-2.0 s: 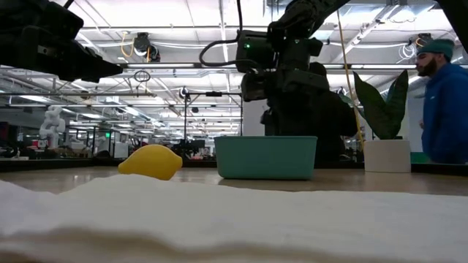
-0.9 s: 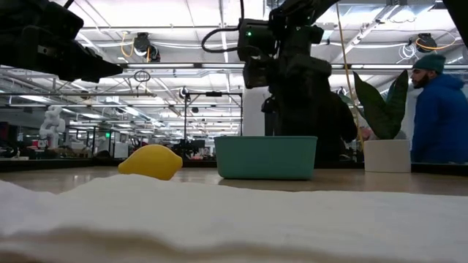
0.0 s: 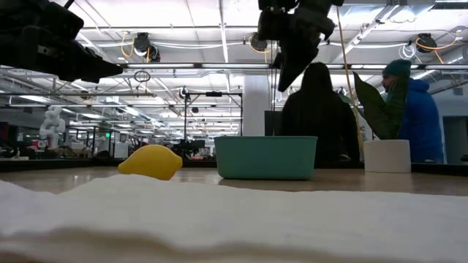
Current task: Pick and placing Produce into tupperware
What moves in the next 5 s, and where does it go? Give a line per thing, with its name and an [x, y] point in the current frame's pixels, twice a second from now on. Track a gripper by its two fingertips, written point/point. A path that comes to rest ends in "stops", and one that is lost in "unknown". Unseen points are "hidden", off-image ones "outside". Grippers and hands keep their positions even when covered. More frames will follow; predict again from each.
robot's right gripper: [282, 93]/[282, 93] [291, 82]/[291, 82] [305, 100]/[305, 100] [316, 59]/[316, 59] [331, 58]/[331, 58] [347, 45]/[347, 45] [358, 41]/[358, 41] [363, 41]/[363, 41] [360, 55]/[360, 55] [360, 64]/[360, 64] [360, 66]/[360, 66]

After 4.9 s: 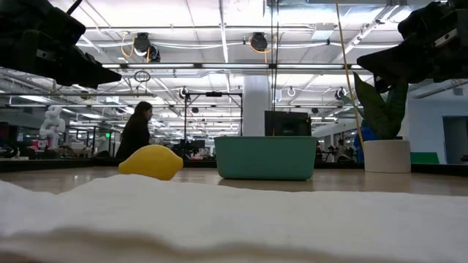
robot's left gripper: [120, 78]/[120, 78] [120, 72]/[120, 72] [121, 61]/[120, 60] [123, 64]/[122, 64] [134, 60]/[134, 59] [146, 33]/[146, 33] [156, 30]/[155, 29] [151, 27]/[150, 26] [156, 24]/[155, 23] [158, 59]/[157, 58] [168, 41]/[168, 40]

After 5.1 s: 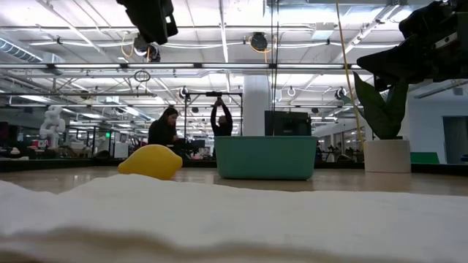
robot's left gripper: [165, 43]/[165, 42] [166, 44]/[165, 44] [167, 47]/[162, 39] [173, 55]/[153, 25] [182, 72]/[163, 43] [167, 109]/[157, 84] [162, 129]/[153, 105] [169, 132]/[159, 111] [164, 168]/[149, 160] [162, 183]/[145, 180] [162, 183]/[145, 180]

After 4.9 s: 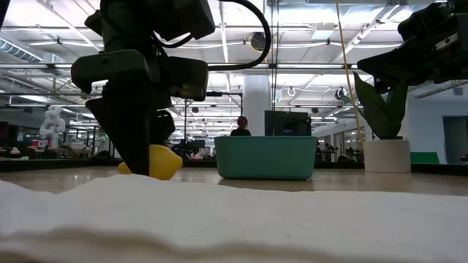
yellow lemon: [151, 163] [150, 160] [150, 158] [151, 121] [153, 76] [154, 45] [159, 42] [164, 39] [195, 57] [224, 48] [245, 67]
robot's left gripper: [162, 184]/[145, 181] [161, 178]/[151, 175] [157, 177]/[144, 173] [167, 107]/[156, 92] [162, 74]/[152, 57] [161, 57]/[154, 43] [155, 52]/[151, 40] [172, 53]/[171, 41] [203, 70]/[201, 55] [233, 57]/[232, 43] [255, 78]/[254, 64]

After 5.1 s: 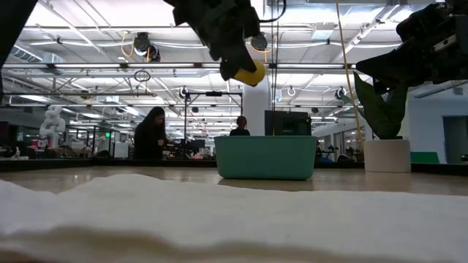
yellow lemon: [249, 72] [252, 99] [249, 89] [261, 107] [257, 124] [257, 134] [259, 141] [260, 146] hidden hidden [265, 145]
robot's left gripper: [256, 83]/[254, 71] [259, 109]/[255, 100] [255, 102]/[249, 85] [269, 116]/[261, 103] [264, 135]/[256, 127] [263, 141]/[254, 133] [267, 151]/[259, 145] [265, 158]/[257, 153] [267, 159]/[256, 158] [268, 157]/[257, 155] [272, 156]/[264, 153]

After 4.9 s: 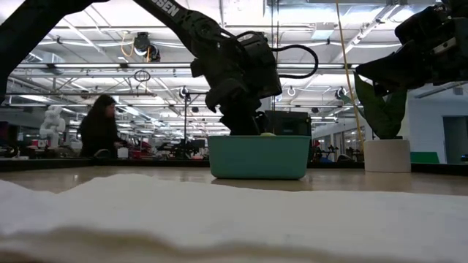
robot's left gripper: [272, 155]/[263, 152] [270, 165]/[262, 163] [269, 165]/[260, 163] [269, 166]/[258, 163] [269, 153]/[259, 150] [270, 143]/[261, 141] [262, 144]/[261, 144] [253, 134]/[252, 134] [224, 35]/[223, 35] [187, 3]/[186, 2] outside
robot's right gripper: [358, 76]/[358, 76] [358, 76]/[358, 76] [358, 76]/[358, 76] [358, 76]/[358, 76] [358, 76]/[358, 76] [358, 76]/[358, 76] [358, 76]/[358, 76] [358, 76]/[358, 76] [358, 76]/[358, 76] [358, 75]/[358, 75] [356, 62]/[356, 62]

